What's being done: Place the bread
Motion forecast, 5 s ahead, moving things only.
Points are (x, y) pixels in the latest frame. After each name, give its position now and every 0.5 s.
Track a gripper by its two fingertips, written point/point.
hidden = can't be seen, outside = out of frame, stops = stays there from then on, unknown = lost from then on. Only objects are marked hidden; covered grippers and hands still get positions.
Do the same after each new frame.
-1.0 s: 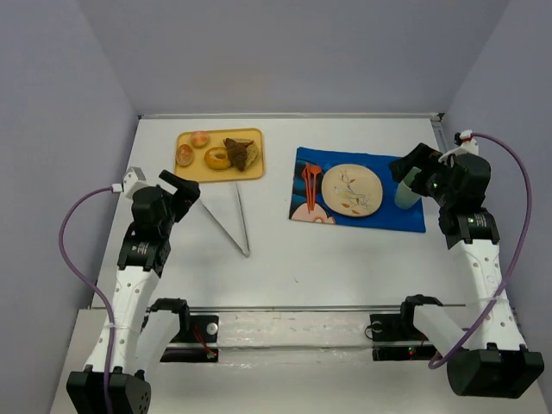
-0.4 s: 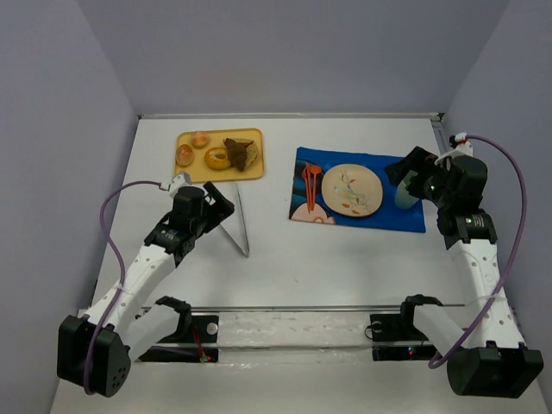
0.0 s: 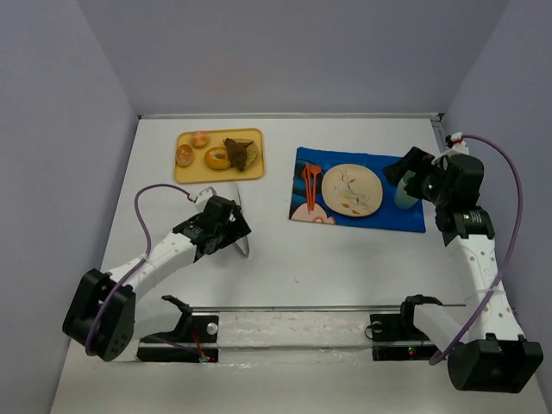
metal tongs: (229, 219) (229, 219) (229, 219) (228, 203) (229, 176) (229, 151) (234, 157) (232, 158) (262, 144) (344, 191) (349, 199)
dark brown croissant: (236, 154) (236, 154) (236, 154) (236, 154) (236, 154) (236, 154) hidden (235, 154) (267, 129) (359, 185) (357, 193)
robot's left gripper: (221, 241)/(245, 228) (221, 237)/(247, 226) (223, 232)/(240, 224) (227, 215)/(239, 210) (223, 182)/(239, 177) (218, 158)/(240, 154) (223, 167)/(245, 164) (227, 168)/(239, 166) (251, 154)/(264, 153) (329, 195)/(340, 200) (332, 200)/(350, 209)

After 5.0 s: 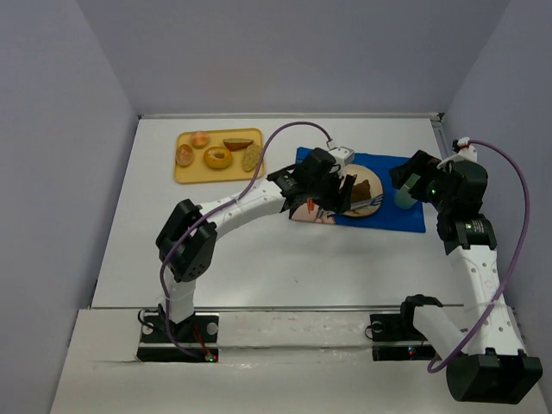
metal tongs: (349, 199) (340, 180) (247, 157) (236, 165) (243, 171) (243, 163) (268, 163) (312, 198) (315, 198) (302, 190) (259, 223)
pale oval bread slice: (252, 158) (253, 158) (253, 158) (253, 158) (252, 157) (251, 145) (283, 136) (335, 183) (340, 196) stops
robot's left gripper: (332, 200)/(350, 209) (323, 177)/(342, 185) (236, 163)/(255, 164) (228, 173)/(245, 174) (234, 178)/(248, 178) (238, 171)/(242, 170) (266, 173)/(271, 174) (301, 205)/(308, 208) (305, 205)/(317, 209) (292, 185)/(306, 189) (235, 230)/(253, 227)

